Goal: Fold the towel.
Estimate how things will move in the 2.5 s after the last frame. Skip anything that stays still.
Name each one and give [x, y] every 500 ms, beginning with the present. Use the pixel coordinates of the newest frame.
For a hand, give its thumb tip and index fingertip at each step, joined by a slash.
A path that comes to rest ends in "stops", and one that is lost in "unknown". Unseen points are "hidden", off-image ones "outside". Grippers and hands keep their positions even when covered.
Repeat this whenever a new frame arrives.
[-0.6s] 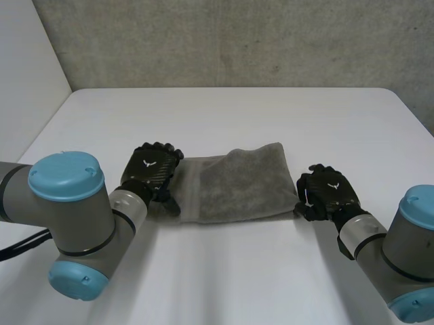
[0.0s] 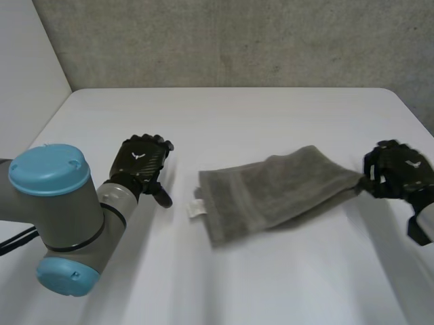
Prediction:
gray towel: [269, 192] [263, 209] [260, 209] [258, 210] stops
left robot hand: [167, 204]/[171, 148] [166, 204]/[170, 148] [198, 200]/[198, 143] [231, 195]/[227, 138] [231, 223]/[222, 169] [212, 178]/[203, 116]
right robot hand: [361, 183]/[368, 177] [250, 190]/[243, 172] [261, 184]/[249, 140] [273, 179]/[256, 109] [282, 217]/[261, 164] [314, 171]/[302, 108]

